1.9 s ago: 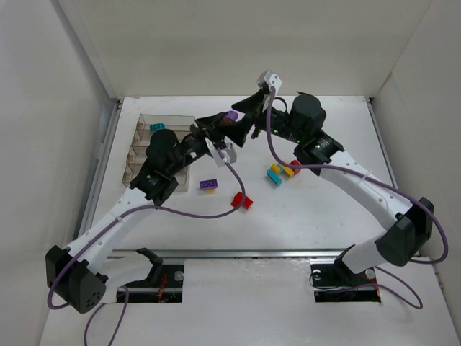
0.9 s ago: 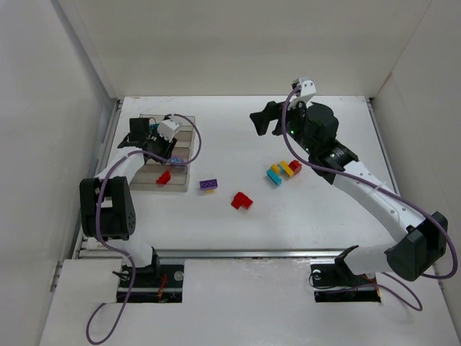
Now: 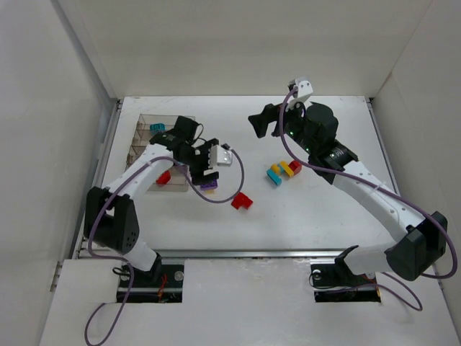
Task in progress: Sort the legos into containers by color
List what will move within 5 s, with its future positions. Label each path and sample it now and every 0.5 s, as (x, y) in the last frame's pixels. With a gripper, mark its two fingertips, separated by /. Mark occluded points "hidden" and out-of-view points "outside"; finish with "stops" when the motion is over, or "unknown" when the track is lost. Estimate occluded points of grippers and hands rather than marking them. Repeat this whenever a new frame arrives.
purple rectangular lego: (208, 185) (208, 185) (210, 183) (211, 181) (214, 127) (225, 121) (233, 116) (232, 116) (209, 106) hidden hidden
small yellow lego: (209, 190) hidden (211, 187) (213, 185) (218, 132) (231, 125) (242, 120) (240, 120) (246, 127) (249, 135) (248, 136)
robot's left gripper: (212, 161)/(212, 182) (211, 179)/(210, 195) (212, 178)/(212, 185) (210, 183)/(211, 190) (215, 129)/(218, 134) (232, 114)/(233, 116) (239, 116)/(239, 118) (239, 116)/(240, 118) (204, 97)/(206, 97) (169, 132)/(174, 138) (159, 152)/(163, 160)
robot's right gripper: (249, 116)/(272, 108) (254, 117)/(278, 108) (255, 116)/(279, 108) (255, 116)/(279, 108) (249, 136)/(269, 116) (233, 143)/(249, 116) (234, 133)/(247, 111) (235, 124)/(242, 113) (245, 135)/(251, 125) (245, 138)/(251, 128) (242, 141)/(248, 131)

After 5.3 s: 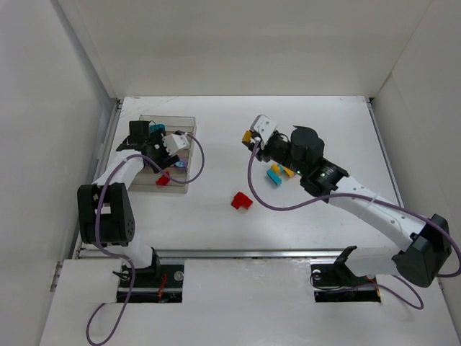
small yellow lego: (248, 136) (246, 135) (247, 95) (237, 102) hidden hidden hidden hidden hidden (187, 146) (187, 146)
robot's left gripper: (157, 147)/(165, 164) (160, 141)/(169, 160) (189, 97)/(203, 126) (225, 92)/(237, 117) (230, 97)/(234, 105) (208, 102)/(213, 109) (174, 136)/(179, 140) (170, 138)/(174, 142) (168, 138)/(177, 145) (169, 133)/(180, 142) (180, 125)/(190, 136)
robot's right gripper: (242, 141)/(248, 131) (241, 139)/(248, 130) (242, 98)/(249, 91) (227, 108)/(233, 101) (226, 106)/(232, 99) (234, 109)/(255, 98) (247, 105)/(270, 97) (246, 112)/(270, 104) (246, 113)/(269, 105) (246, 117)/(270, 107) (237, 182)/(250, 164)

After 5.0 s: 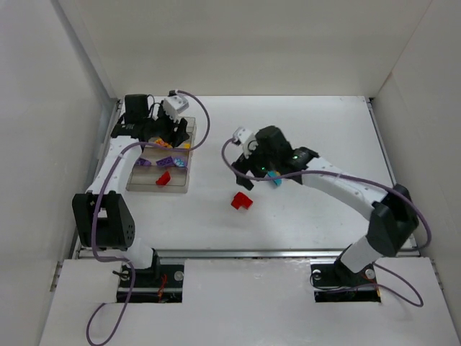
red rectangular lego: (238, 200) (238, 200) (238, 200) (227, 180) (217, 152) (210, 127) (208, 132) (192, 149) (169, 173) (174, 180) (176, 181)
red rectangular lego: (246, 202) (246, 202) hidden hidden (224, 152) (216, 127) (218, 128) (223, 126) (227, 122) (225, 124) (225, 137)
robot's left gripper: (180, 125)/(190, 136) (175, 129)/(188, 137) (171, 136)/(185, 143) (171, 139)/(184, 146) (186, 125)/(199, 148) (204, 124)/(213, 147) (205, 125)/(210, 136) (190, 156)/(195, 163) (160, 170)/(166, 175) (158, 169)/(170, 182) (166, 133)/(175, 151)
robot's right gripper: (237, 182)/(250, 164) (238, 204)/(248, 187) (240, 210)/(248, 198) (241, 203)/(246, 196) (218, 146)/(225, 140) (213, 137)/(220, 131) (212, 138)/(219, 132) (227, 127)/(235, 123) (224, 133)/(231, 128) (226, 132)/(233, 127) (225, 148)/(228, 138)

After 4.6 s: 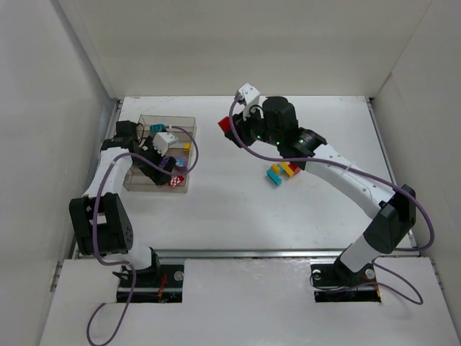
red rectangular lego: (225, 125) (225, 140) (224, 143) (223, 144) (216, 145) (162, 175) (151, 174) (139, 179) stops
robot's left gripper: (157, 165)/(171, 180) (174, 125)/(180, 146) (215, 127)/(213, 153) (221, 138)/(220, 149) (216, 137)/(217, 147) (159, 169)/(164, 175) (147, 166)/(153, 172) (143, 164)/(155, 177) (144, 145)/(157, 159) (148, 143)/(161, 157) (146, 139)/(160, 152)
robot's right gripper: (225, 133)/(232, 127) (226, 148)/(228, 137) (222, 153)/(223, 142) (221, 152)/(223, 141) (220, 160)/(226, 130) (225, 157)/(235, 130) (225, 158)/(236, 132) (232, 148)/(250, 126) (285, 135)/(308, 127) (286, 168)/(305, 156) (284, 178)/(300, 164)

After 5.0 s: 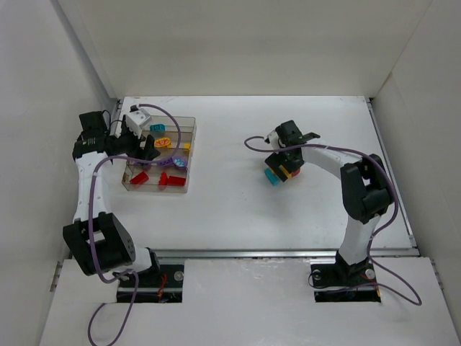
long teal lego: (272, 177) (266, 168) (240, 142) (231, 124) (234, 121) (235, 120) (231, 122) (222, 121) (219, 121) stops
yellow lego with black stripes: hidden (268, 159) (245, 134) (237, 117) (241, 112) (242, 112) (238, 114) (229, 114) (227, 114) stops
small teal lego: hidden hidden hidden (244, 110) (245, 109) (246, 108) (243, 111) (234, 111) (230, 110) stops
long yellow lego: (285, 171) hidden hidden (249, 107) (249, 106) (250, 106) (257, 108) hidden hidden (258, 171) (258, 172)
red rounded lego: (294, 169) (288, 163) hidden hidden hidden hidden hidden hidden hidden (267, 171) (267, 172)
robot's left gripper: (146, 139)/(160, 152) (152, 133)/(166, 149) (209, 124)/(217, 149) (222, 116)/(227, 134) (231, 112)/(237, 120) (235, 116)/(238, 118) (232, 120)/(235, 123) (222, 119)/(226, 122) (218, 119)/(223, 122) stops
robot's right gripper: (284, 178)/(300, 163) (283, 172)/(295, 162) (263, 130)/(279, 122) (250, 121)/(267, 112) (249, 118)/(268, 110) (249, 118)/(268, 110) (249, 122)/(269, 115) (271, 118)/(291, 115) (260, 166)/(275, 161) (257, 171)/(272, 166) (258, 165)/(277, 159)

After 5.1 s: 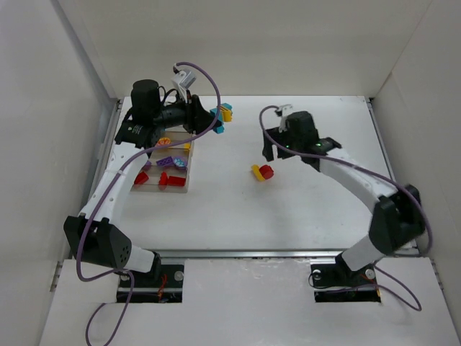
long teal lego: (217, 121) (222, 116) (230, 116) (234, 115) (233, 115) (233, 118) (186, 110) hidden hidden (180, 130) (179, 130)
yellow lego with black stripes: (225, 114) (230, 108) (239, 107) (242, 106) (242, 104) (253, 98) (258, 99) (254, 108) (253, 110) (252, 110) (245, 119)
small teal lego: (228, 110) (234, 103) (244, 103) (248, 102) (249, 101) (261, 96) (266, 98) (261, 107) (259, 108) (258, 109) (251, 117)
robot's left gripper: (216, 118)/(221, 121) (221, 113)/(225, 118) (234, 111)/(237, 117) (235, 111)/(238, 117) (234, 110)/(238, 116) (235, 117)/(238, 123) (183, 102)/(191, 104) (165, 114)/(172, 118) (164, 115)/(169, 121) (162, 114)/(175, 128) (173, 89)/(186, 107)
robot's right gripper: (263, 152)/(283, 147) (253, 125)/(269, 105) (240, 124)/(253, 102) (238, 115)/(249, 100) (238, 114)/(250, 99) (249, 104)/(264, 93) (255, 104)/(271, 97) (249, 114)/(265, 106) (248, 118)/(263, 111) (247, 117)/(263, 109) (242, 126)/(255, 116)

